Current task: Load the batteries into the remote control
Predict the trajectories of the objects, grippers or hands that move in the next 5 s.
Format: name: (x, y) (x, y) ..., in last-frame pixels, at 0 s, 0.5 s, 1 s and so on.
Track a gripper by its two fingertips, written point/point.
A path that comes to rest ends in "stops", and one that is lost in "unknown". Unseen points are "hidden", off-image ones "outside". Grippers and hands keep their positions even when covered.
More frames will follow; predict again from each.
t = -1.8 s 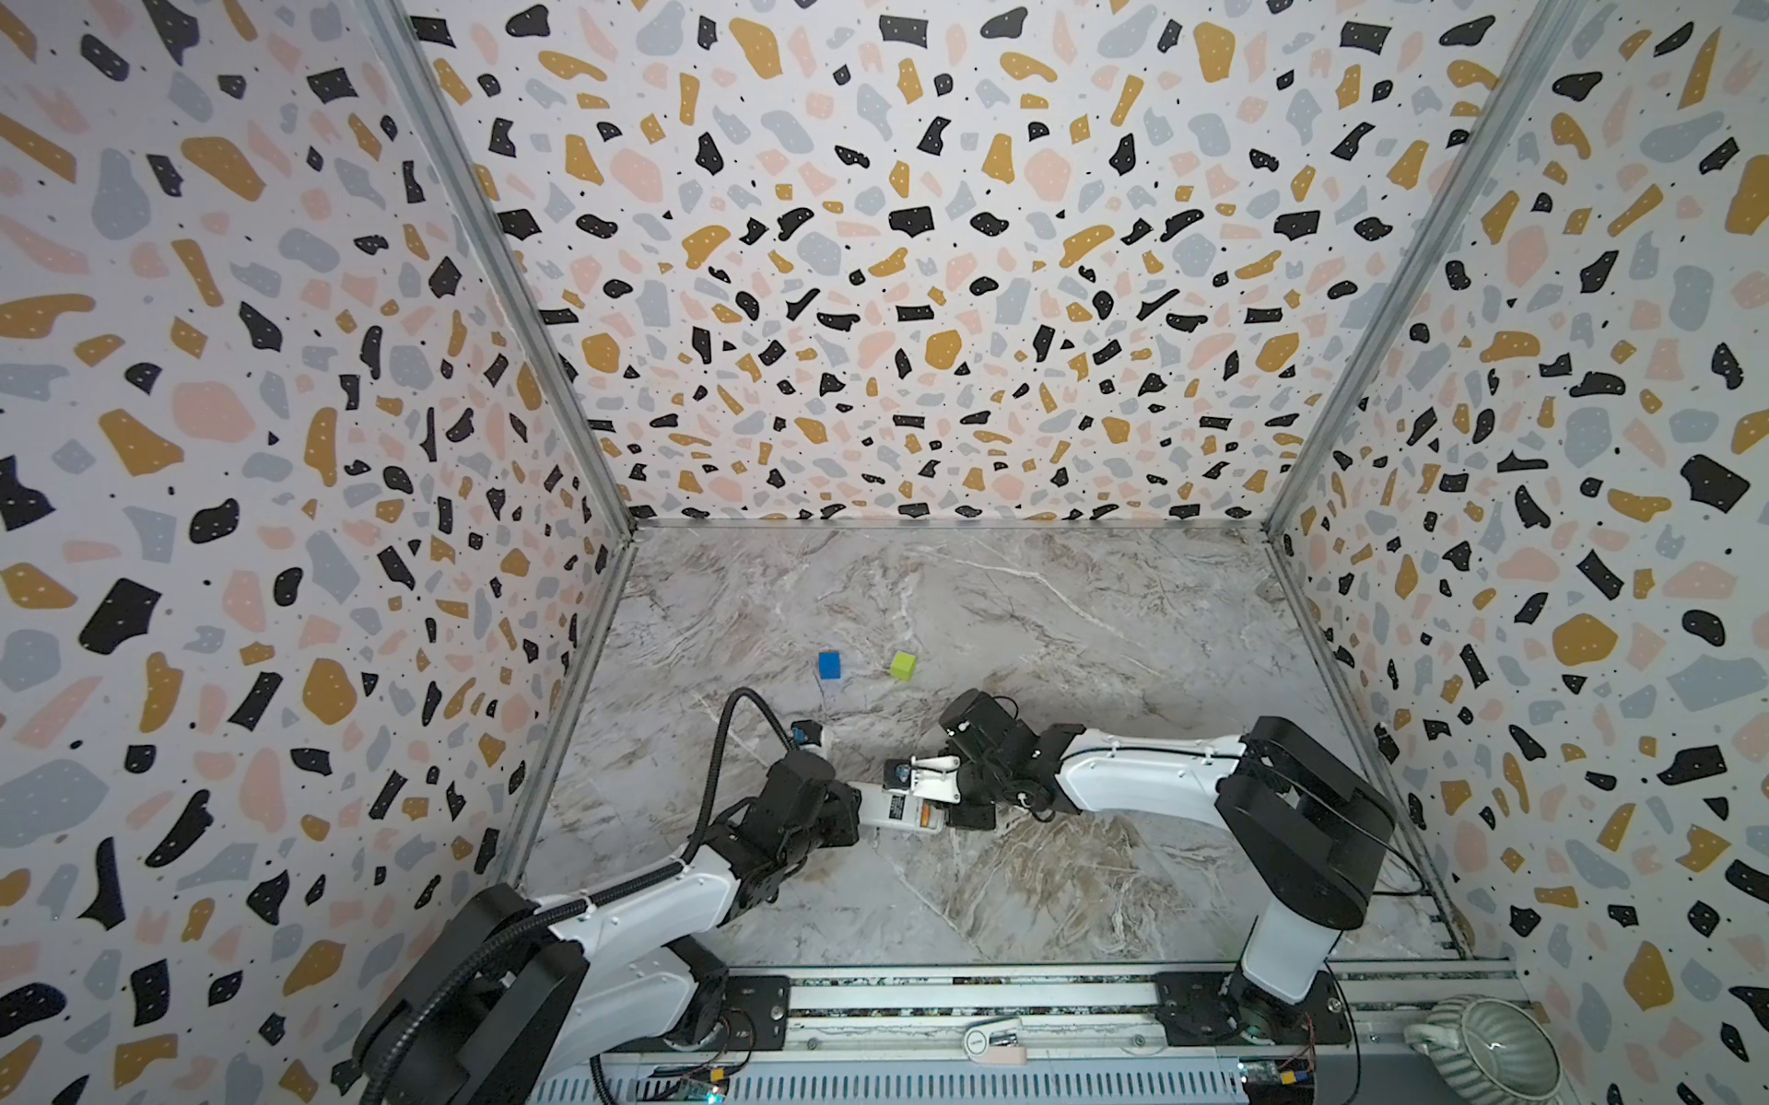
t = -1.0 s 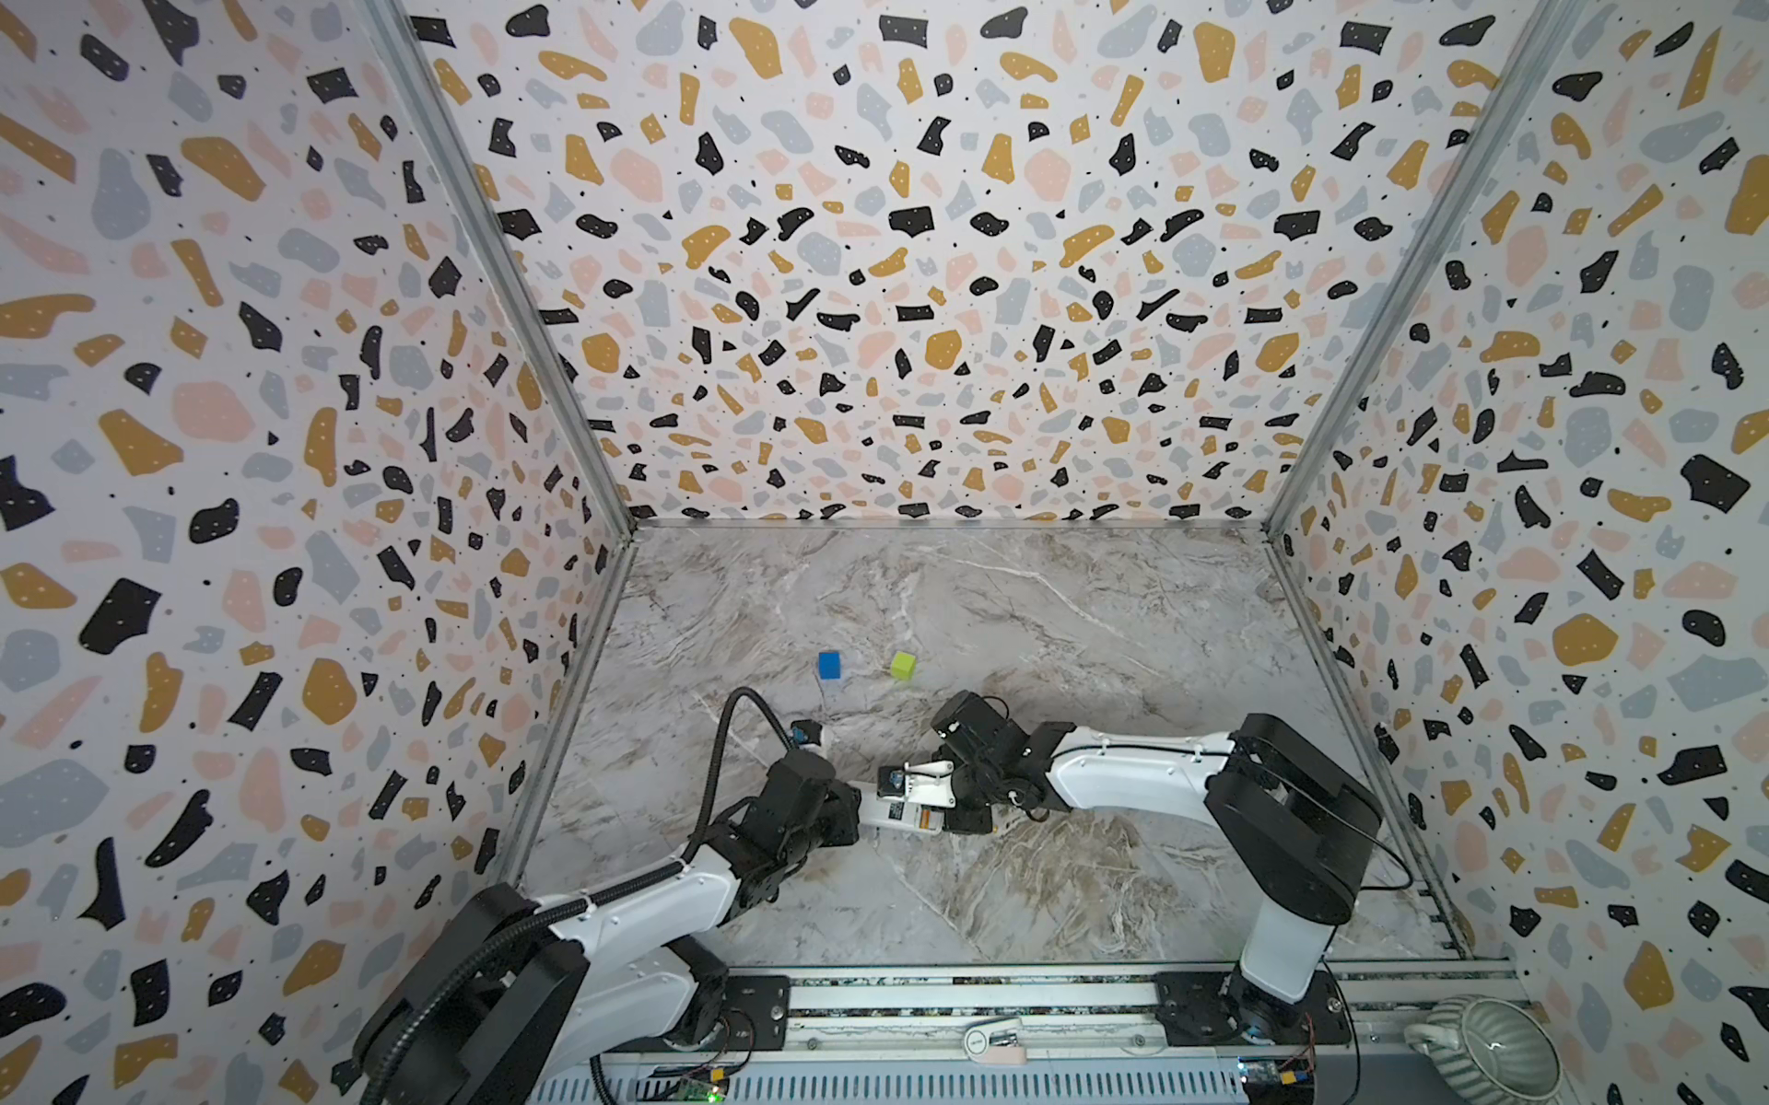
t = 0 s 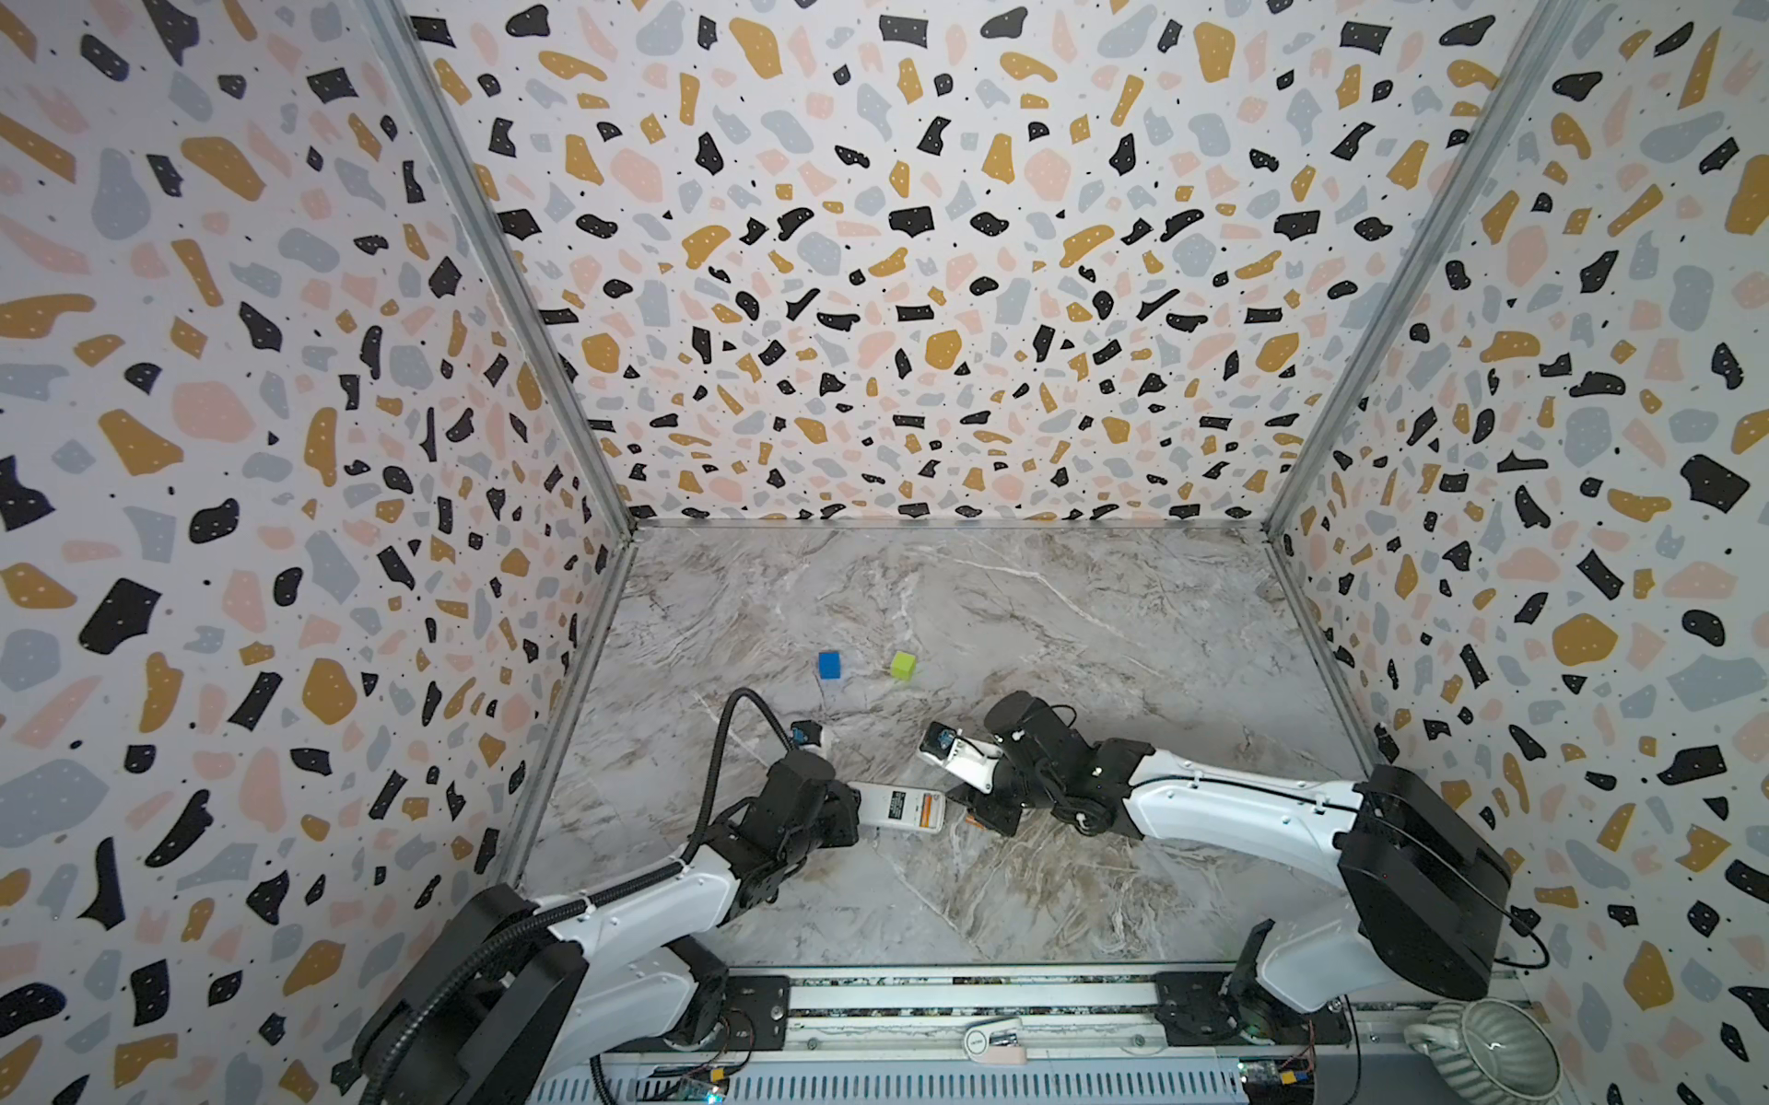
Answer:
robot's left gripper: (842, 797)/(859, 796) (842, 799)/(859, 797) (838, 802)/(857, 800) (910, 771)/(938, 782) (973, 802)/(1002, 838) (976, 800)/(996, 835) (984, 810)/(994, 830) (985, 810)/(991, 819) (981, 805)/(988, 810) (969, 808)/(984, 817) (972, 818)/(986, 826)
robot's right gripper: (948, 798)/(956, 776) (982, 833)/(1001, 806) (988, 840)/(1004, 817) (1029, 757)/(1055, 739) (1067, 733)/(1112, 717) (1067, 728)/(1112, 711) (1080, 723)/(1124, 708) stops

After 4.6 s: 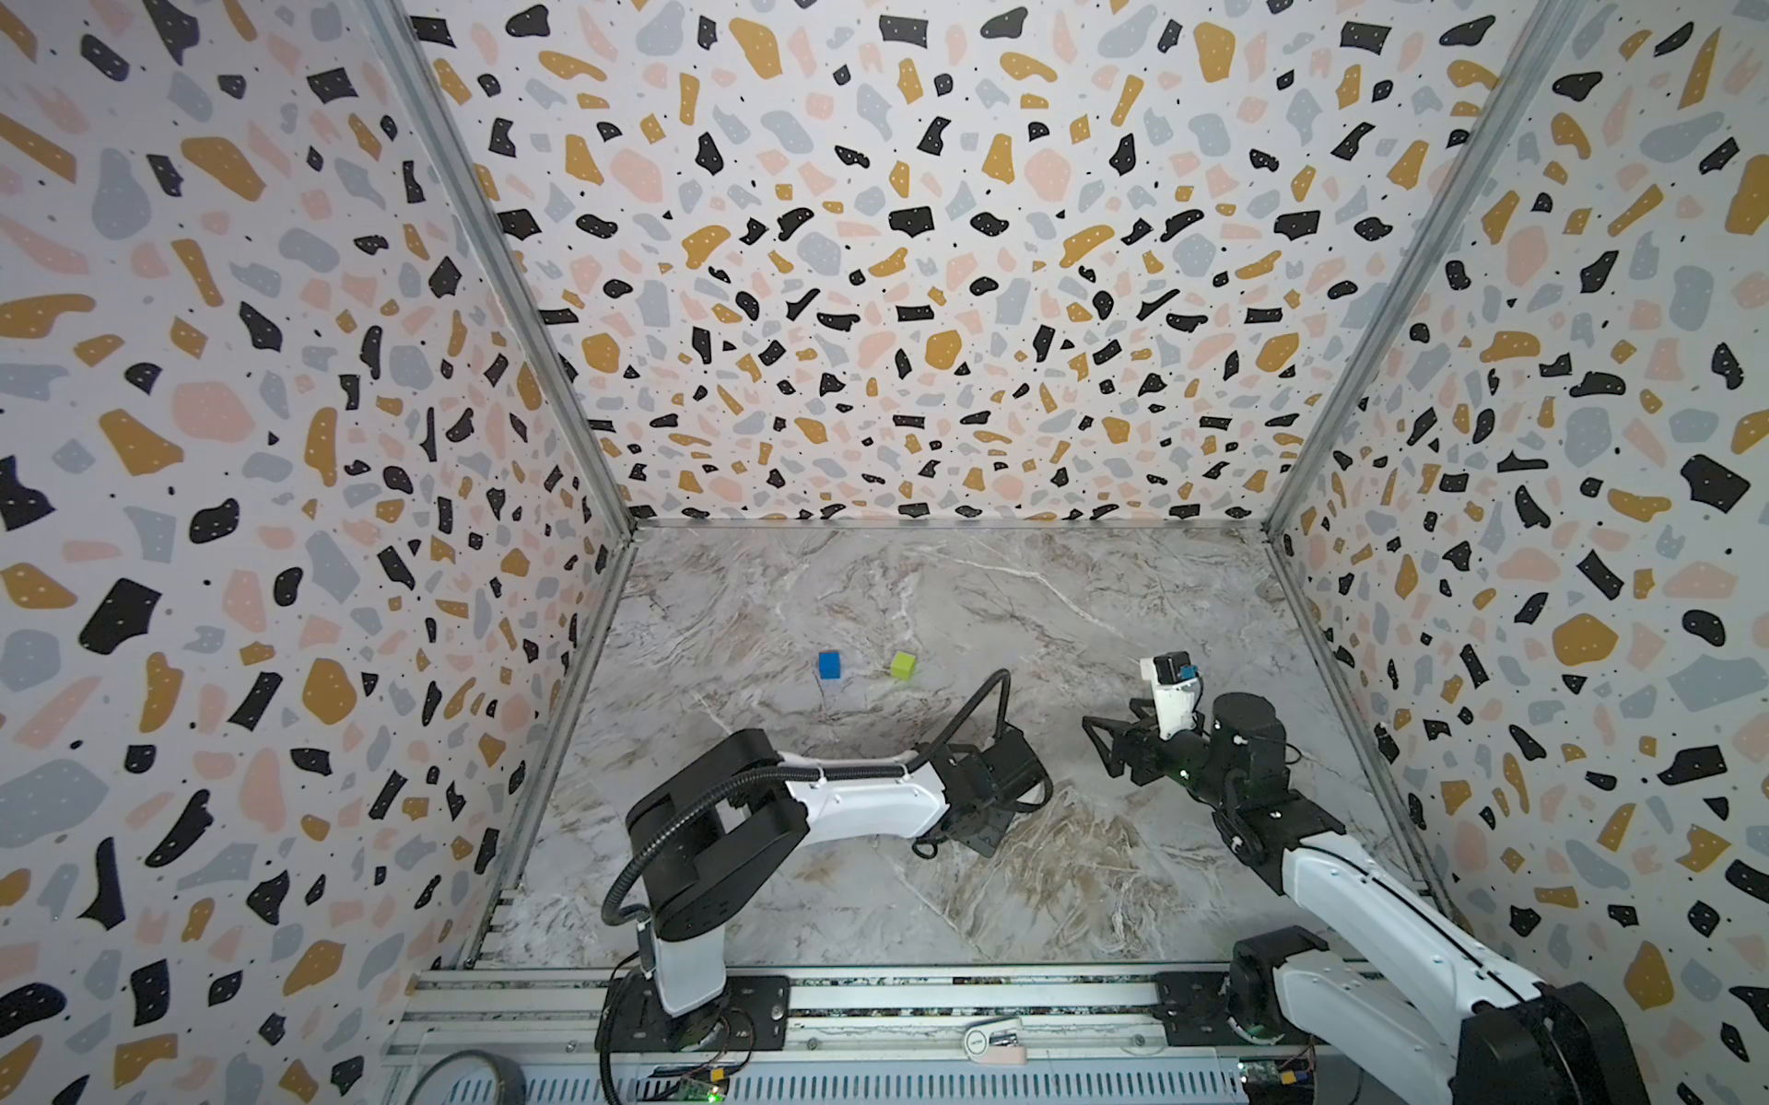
robot's left gripper: (969, 811)/(984, 819) (972, 820)/(985, 827) (974, 826)/(982, 830) (971, 827)/(976, 830) (929, 821)/(934, 822) (921, 822)/(926, 823) (925, 819)/(929, 820) (926, 819)/(930, 820) stops
robot's right gripper: (1086, 721)/(1131, 704) (1083, 725)/(1130, 708) (1082, 725)/(1129, 708) (1081, 725)/(1127, 709) (1055, 743)/(1102, 718) (1044, 748)/(1091, 719) stops

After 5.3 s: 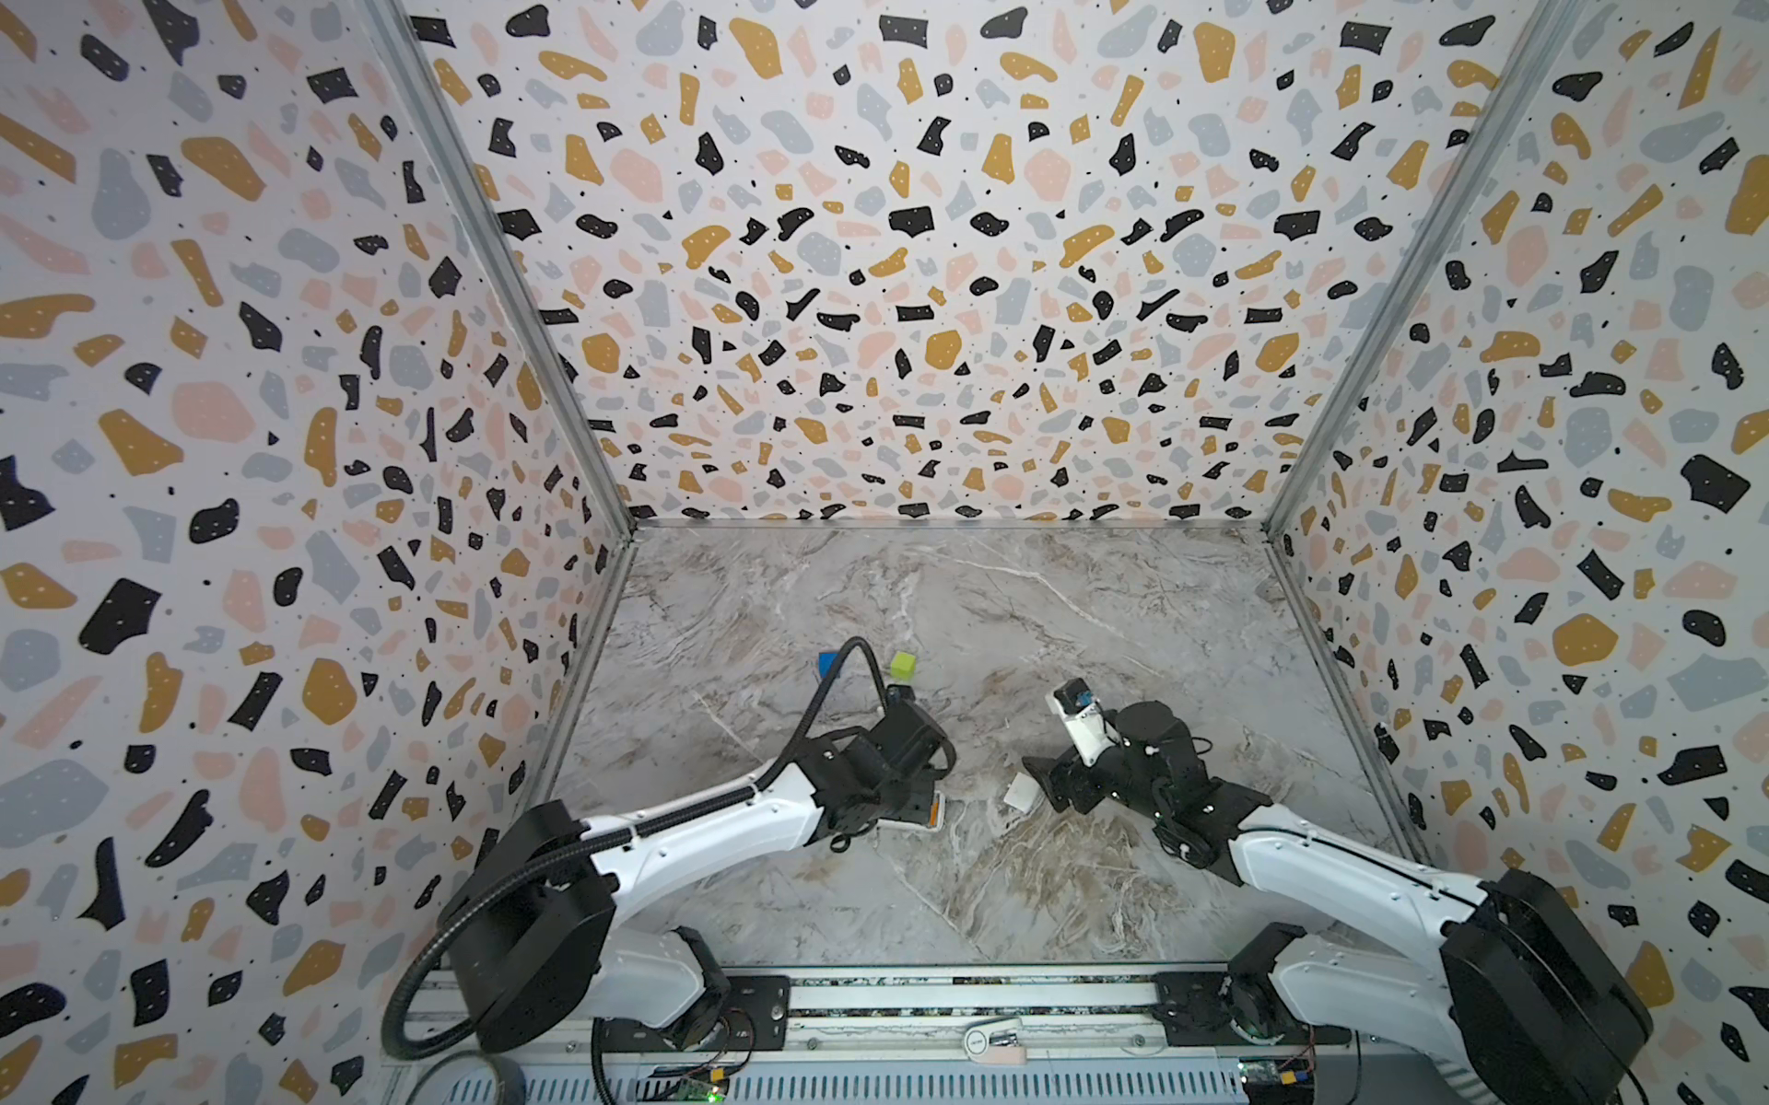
robot's left gripper: (898, 783)/(925, 785) (821, 790)/(865, 784) (837, 792)/(878, 789) stops
robot's right gripper: (1024, 762)/(1069, 725) (916, 805)/(947, 751) (916, 823)/(938, 780) (923, 823)/(938, 792) (924, 824)/(933, 804) (928, 823)/(930, 816) (928, 822)/(931, 816) (929, 820)/(931, 815) (930, 813)/(931, 809) (937, 803)/(940, 796) (932, 812)/(934, 810)

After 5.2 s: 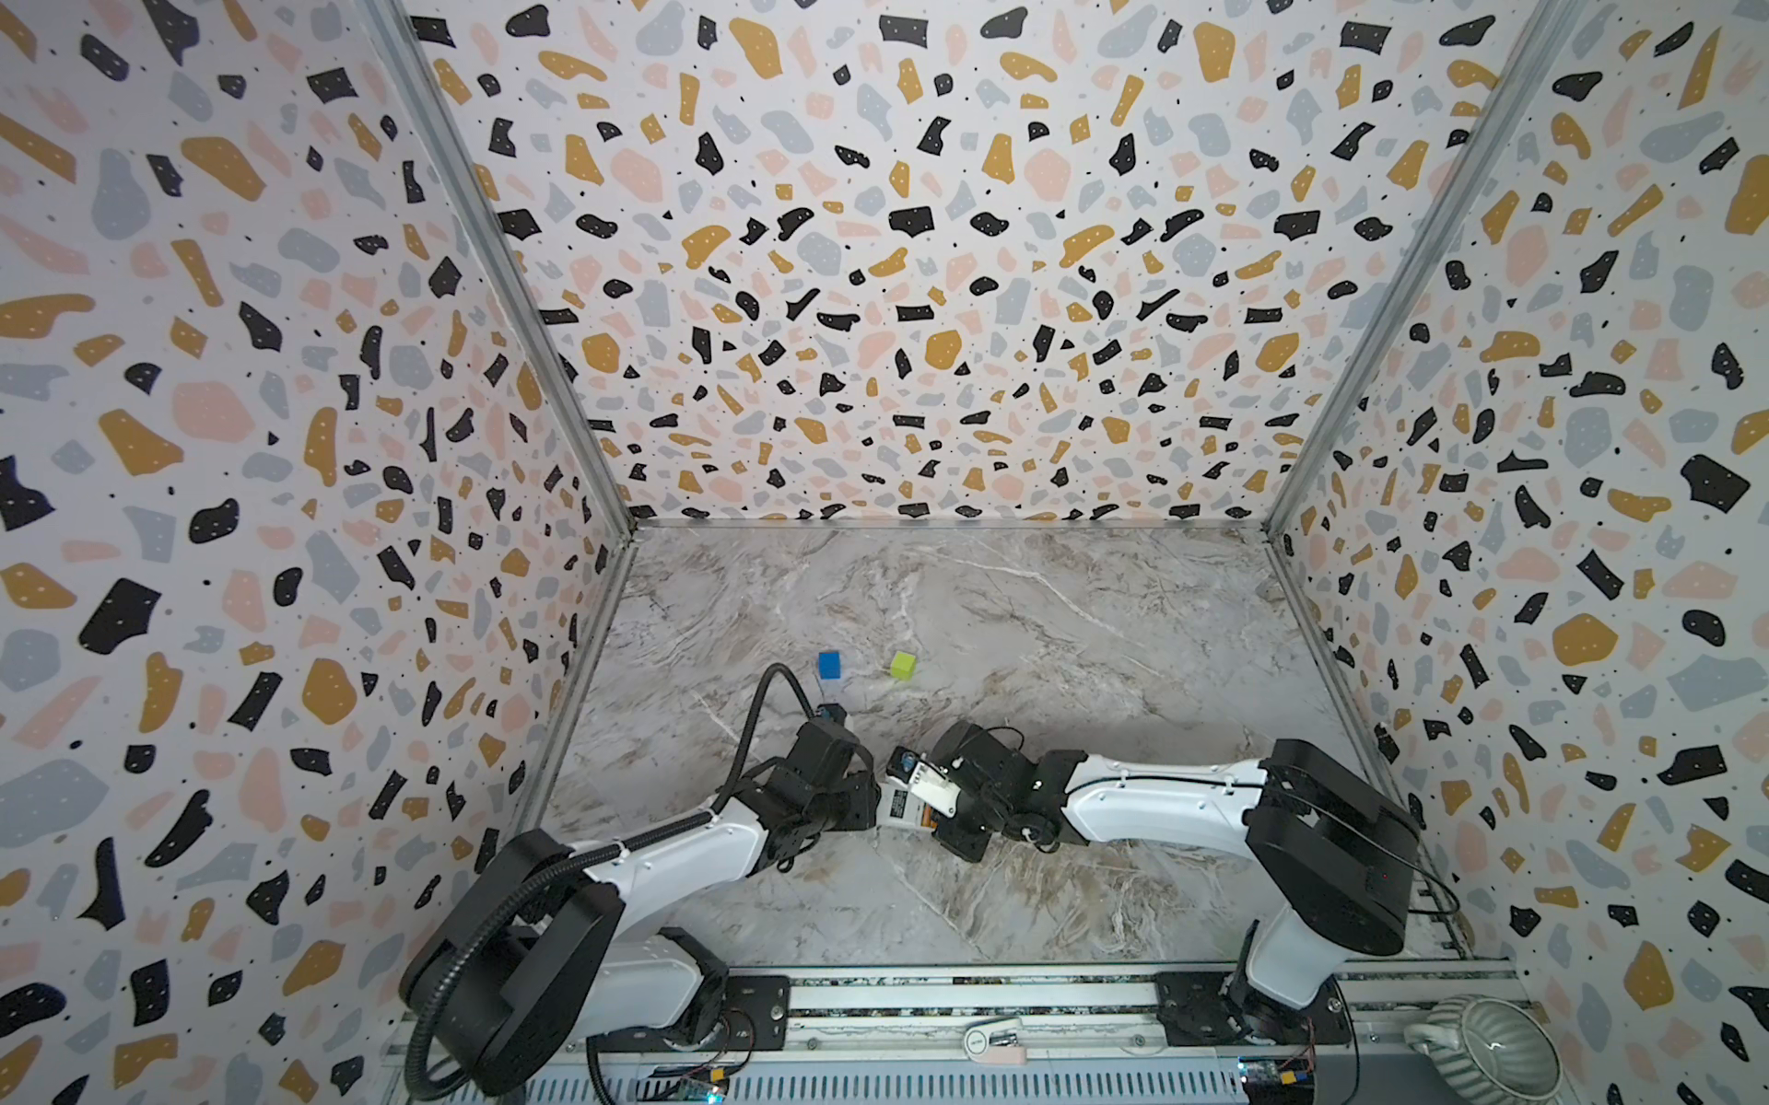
robot's right gripper: (932, 819)/(934, 817) (932, 821)/(933, 819) (929, 818)/(935, 808) (979, 793)/(1007, 759) (1010, 810)/(1053, 764) (1013, 817)/(1048, 772) (1016, 810)/(1038, 782) (1010, 816)/(1028, 787) (969, 831)/(981, 796) (941, 826)/(949, 790) (938, 828)/(946, 793)

